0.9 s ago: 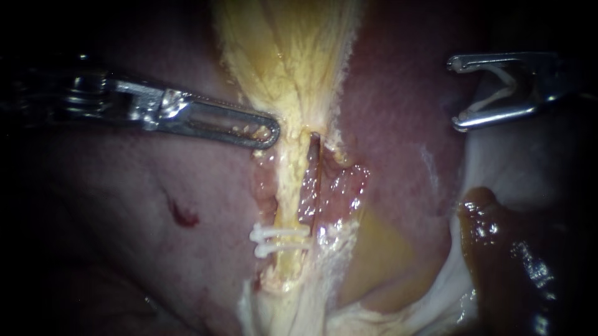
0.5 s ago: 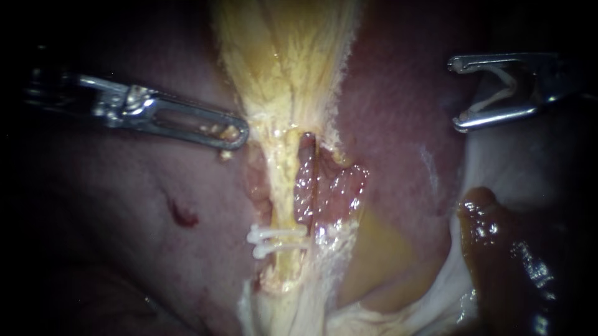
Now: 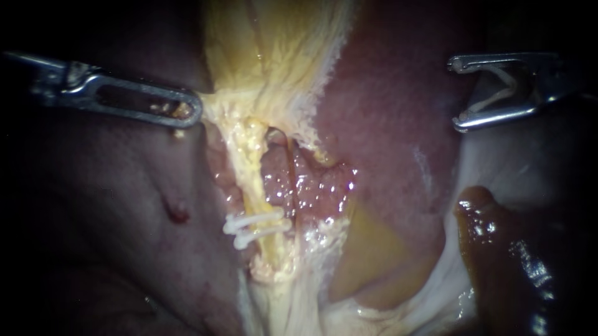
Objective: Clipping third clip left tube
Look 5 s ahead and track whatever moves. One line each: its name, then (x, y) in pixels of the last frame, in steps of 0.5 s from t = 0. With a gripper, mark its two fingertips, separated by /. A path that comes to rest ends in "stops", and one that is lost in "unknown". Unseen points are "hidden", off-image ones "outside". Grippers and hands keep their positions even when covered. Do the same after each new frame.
white plastic clip: (488, 91) (478, 101) (433, 133) (381, 172) (330, 191) (311, 195) (310, 195) (302, 196) (292, 198) (278, 204) (261, 208)
right gripper: (448, 63)/(455, 124) (438, 73)/(445, 134) (392, 106)/(398, 169) (342, 143)/(344, 204) (298, 171)/(297, 225) (281, 177)/(279, 229) (281, 177)/(279, 228) (272, 178)/(272, 228) (261, 180)/(264, 231) (247, 184)/(249, 239) (229, 187)/(231, 243)

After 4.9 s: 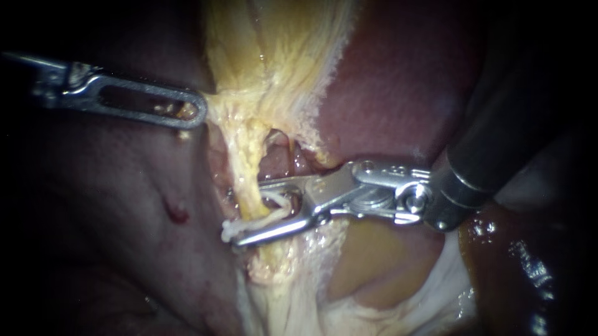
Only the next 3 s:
white plastic clip: (264, 208) (250, 210) (249, 202) (243, 206) (240, 204) (240, 200) (239, 197)
right gripper: (233, 187)/(234, 244) (216, 191)/(220, 243) (214, 182)/(220, 232) (205, 187)/(214, 237) (202, 189)/(209, 229) (202, 190)/(206, 216) (202, 190)/(203, 205)

